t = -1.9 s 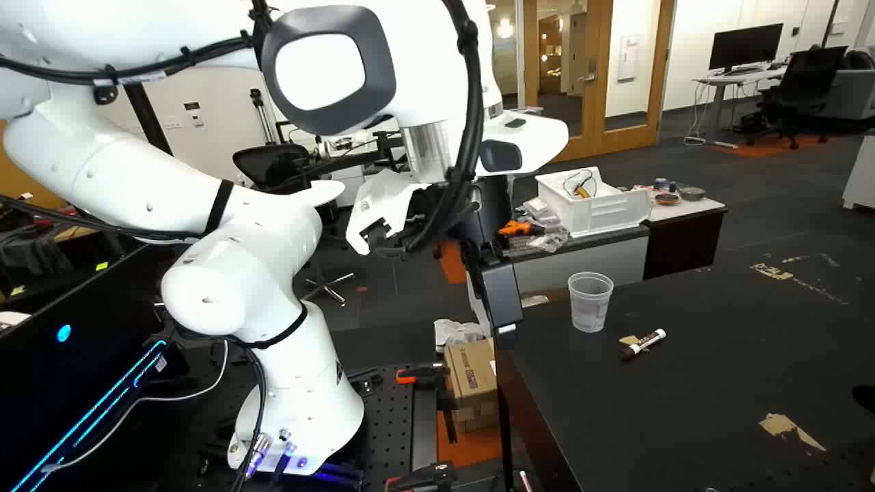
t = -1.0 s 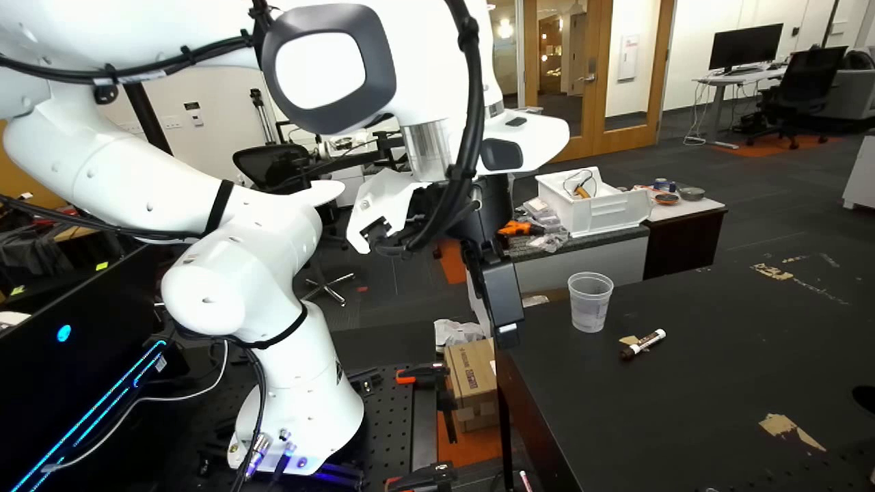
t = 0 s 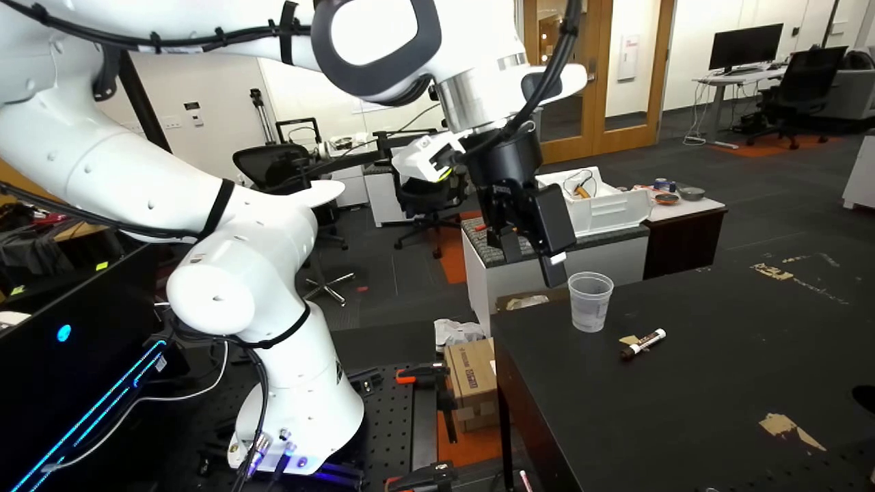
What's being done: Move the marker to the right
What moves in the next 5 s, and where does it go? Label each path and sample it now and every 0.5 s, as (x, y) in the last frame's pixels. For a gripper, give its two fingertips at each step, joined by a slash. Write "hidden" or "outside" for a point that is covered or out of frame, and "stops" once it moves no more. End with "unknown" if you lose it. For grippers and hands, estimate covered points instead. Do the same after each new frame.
gripper: (559, 281)/(518, 260) (566, 267)/(516, 254) (571, 272)/(519, 255) (590, 300)/(535, 283) (586, 315)/(534, 299) (581, 317)/(531, 304) (588, 328)/(538, 314) (595, 326)/(544, 313) (603, 313)/(552, 303) (607, 317)/(559, 306) (627, 324)/(580, 309)

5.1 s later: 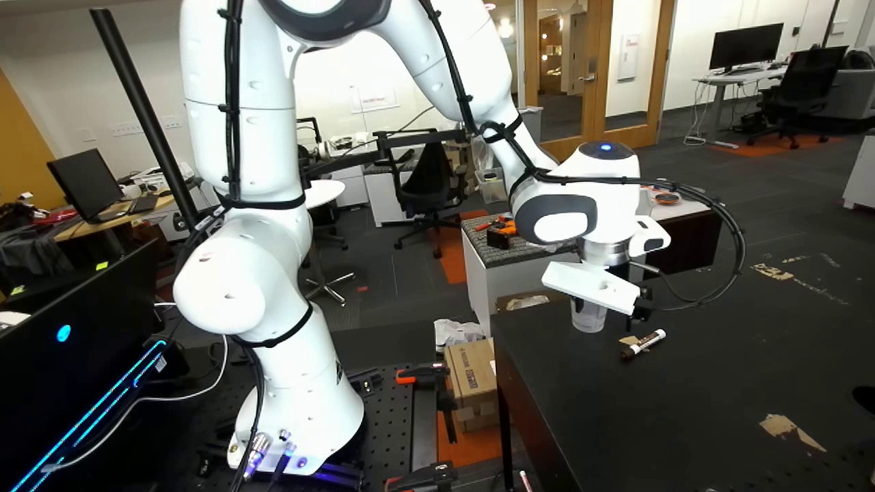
gripper: (629, 327)/(582, 311) (632, 333)/(586, 316) (644, 339)/(596, 323) (653, 341)/(606, 326) (660, 337)/(613, 322) (661, 346)/(615, 330) (664, 348)/(618, 331) (662, 352)/(617, 334) (658, 355)/(621, 340) (645, 352)/(635, 347) (645, 351)/(636, 347)

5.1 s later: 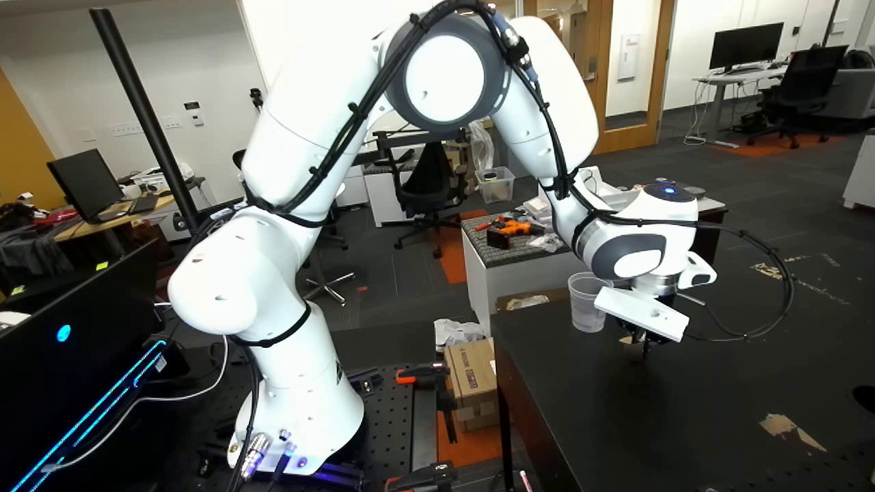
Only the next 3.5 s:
white marker with brown cap: (648, 343) (664, 317) (687, 316) (696, 345) (689, 386) (688, 415) stops
gripper: (646, 349)/(637, 345) (666, 322)/(656, 318) (694, 317)/(684, 312) (699, 353)/(690, 346) (691, 394)/(679, 382) (700, 390)/(664, 357) (689, 343)/(645, 309) (634, 296)/(592, 269)

